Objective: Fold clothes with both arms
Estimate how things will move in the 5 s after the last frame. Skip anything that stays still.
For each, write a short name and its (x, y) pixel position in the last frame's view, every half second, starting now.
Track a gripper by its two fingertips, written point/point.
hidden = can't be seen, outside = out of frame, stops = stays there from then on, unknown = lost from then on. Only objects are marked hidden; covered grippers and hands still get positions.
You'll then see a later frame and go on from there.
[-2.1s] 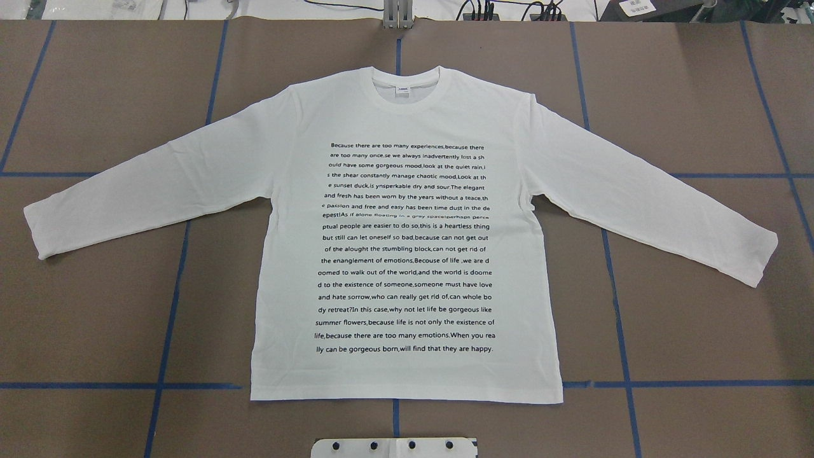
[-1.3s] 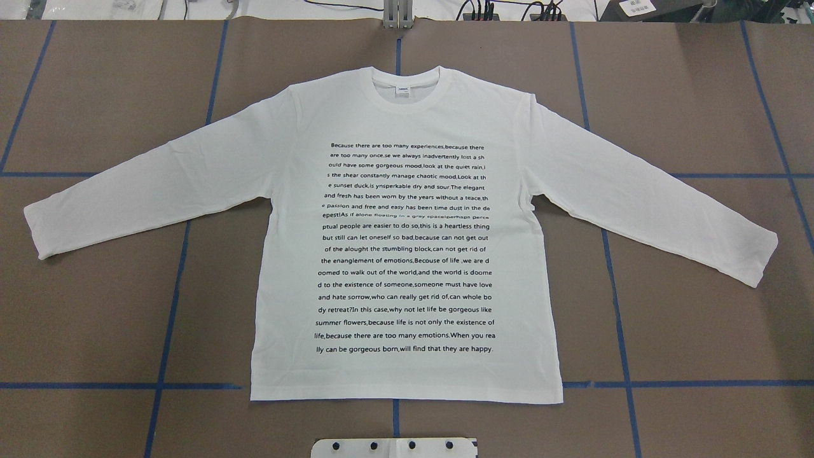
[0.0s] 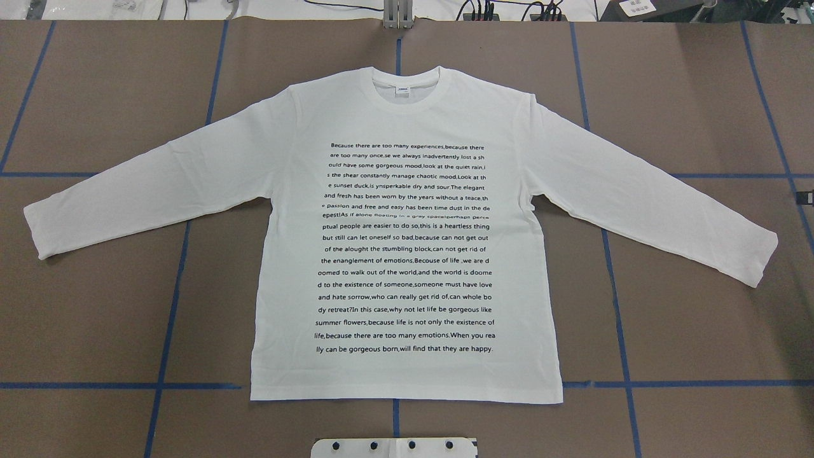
white long-sleeve shirt with text: (402, 229) (402, 229) (402, 229) (402, 229) (402, 229) (402, 229) (400, 228) (397, 227) (385, 228) (376, 231) (373, 234)
robot's right gripper: (801, 197)/outside (763, 217)/(797, 215) (751, 232)/(783, 229) (752, 238)/(784, 235) (755, 239)/(780, 237) (761, 234)/(761, 234) (758, 202)/(758, 202) (712, 128)/(712, 128) (567, 48)/(567, 48) (382, 44)/(382, 44) (312, 106)/(312, 106)

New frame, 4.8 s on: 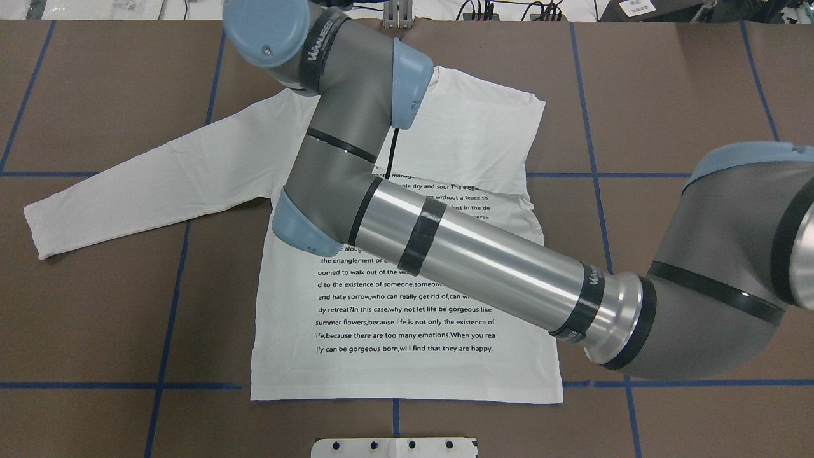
robot's left gripper: outside outside outside outside outside outside outside/(24, 233) (25, 225)/(48, 259) (27, 230)/(49, 260) (30, 232)/(51, 260) (32, 234)/(53, 262)
robot's right gripper: (326, 84)/(327, 84) (305, 113)/(307, 113) (292, 84)/(336, 96) (320, 52)/(373, 65) (437, 50)/(493, 55) (619, 86)/(673, 76) (737, 126)/(785, 111) (752, 135)/(799, 121) stops

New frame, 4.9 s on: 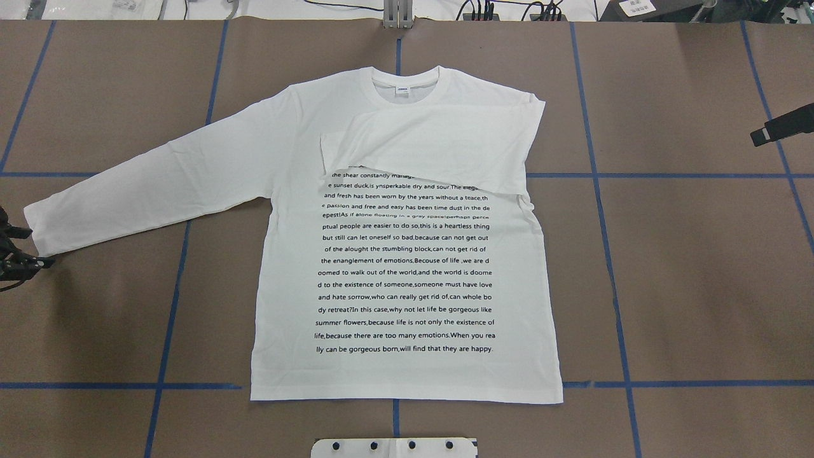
white long-sleeve shirt with text: (373, 234) (373, 234) (376, 234) (380, 233) (383, 233) (392, 235) (401, 238) stops
robot's left gripper: (32, 234)/(52, 262) (35, 236)/(53, 260) (48, 246)/(49, 247) (61, 225)/(61, 226) (105, 151)/(105, 152) (206, 62)/(207, 62) (367, 51)/(368, 51) (460, 129)/(461, 129) (464, 169)/(486, 171) (388, 152)/(434, 167) (256, 87)/(297, 113)
robot's right gripper: (755, 140)/(802, 125) (756, 141)/(803, 127) (756, 141)/(803, 127) (755, 140)/(803, 126) (755, 140)/(802, 126) (755, 140)/(803, 127) (756, 141)/(804, 128) (757, 141)/(805, 128) (755, 140)/(803, 127) (657, 121)/(706, 114) (499, 136)/(550, 134)

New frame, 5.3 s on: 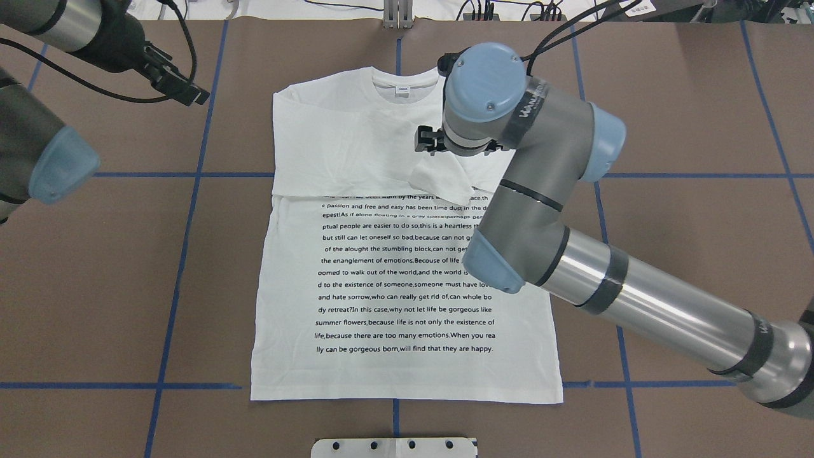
robot's left gripper: (174, 64)/(208, 98) (151, 63)/(184, 100) (146, 66)/(179, 102) (146, 66)/(180, 102) (147, 67)/(181, 102) (147, 68)/(182, 103) (147, 69)/(182, 104) (147, 71)/(181, 106) (133, 86)/(171, 117) (129, 168)/(174, 189) (182, 278)/(228, 285)
robot's right gripper: (435, 150)/(484, 149) (399, 162)/(444, 162) (404, 169)/(444, 167) (407, 176)/(441, 174) (418, 175)/(432, 174) (438, 159)/(440, 159) (490, 149)/(492, 148) (475, 143)/(503, 135) (471, 144)/(519, 134) (515, 213)/(567, 212) (538, 292)/(591, 296)

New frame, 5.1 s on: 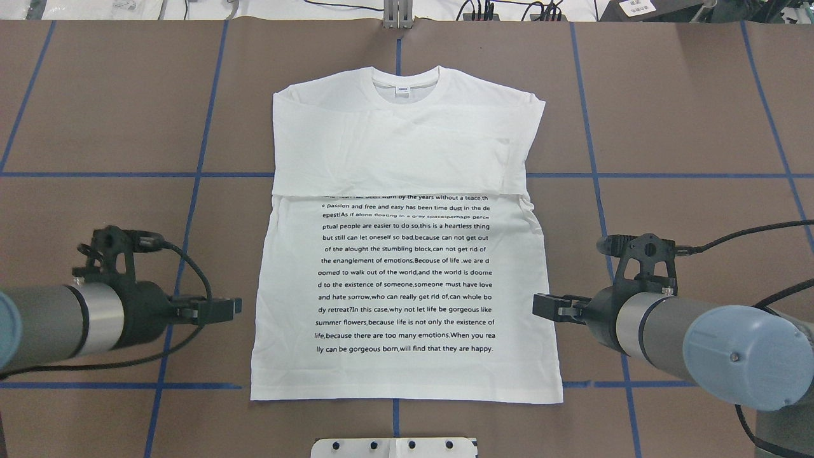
robot's left gripper: (189, 293)/(236, 299) (229, 355)/(275, 356) (243, 368)/(285, 369) (246, 384)/(287, 385) (253, 388)/(283, 388) (254, 391)/(283, 391) (269, 392)/(273, 392) (277, 390)/(279, 389) (286, 389)/(288, 389) stops
robot's right gripper: (539, 297)/(593, 301) (540, 310)/(594, 314) (540, 311)/(594, 315) (539, 311)/(593, 315) (539, 312)/(593, 316) (539, 312)/(593, 316) (539, 313)/(593, 317) (535, 326)/(588, 331) (536, 353)/(582, 359) (537, 366)/(578, 371) (535, 377)/(572, 380)

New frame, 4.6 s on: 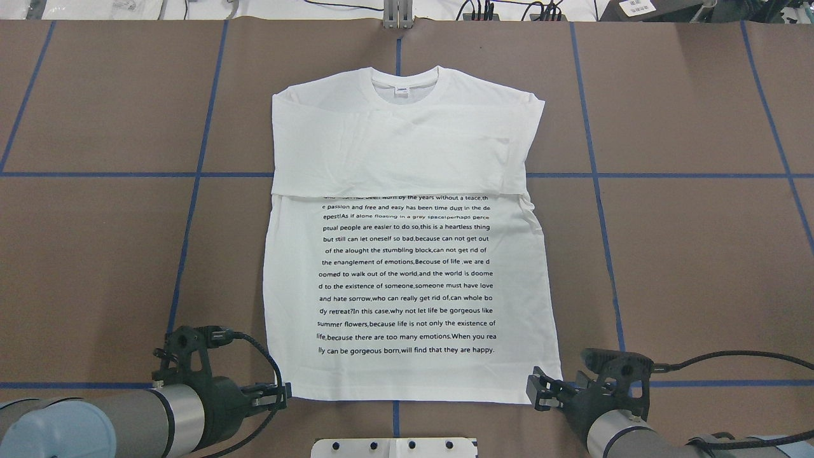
white long-sleeve shirt with text: (406, 242) (406, 242) (406, 242) (406, 242) (406, 242) (405, 251) (403, 269) (402, 287) (399, 284) (398, 235) (400, 210)
robot's left gripper: (287, 389)/(289, 389) (288, 390)/(289, 389) (288, 390)/(289, 390) (288, 390)/(289, 389) (288, 389)/(289, 389) (288, 389)/(289, 389) (288, 389)/(290, 389) (263, 406)/(265, 406) (224, 390)/(226, 390) (238, 256)/(240, 256) (252, 150)/(254, 151)
robot's right gripper: (536, 371)/(576, 375) (534, 378)/(570, 380) (537, 380)/(569, 381) (538, 383)/(569, 384) (540, 387)/(566, 387) (543, 389)/(561, 389) (550, 388)/(551, 388) (581, 398)/(583, 398) (600, 354)/(602, 355) (568, 229)/(570, 230) (560, 136)/(562, 136)

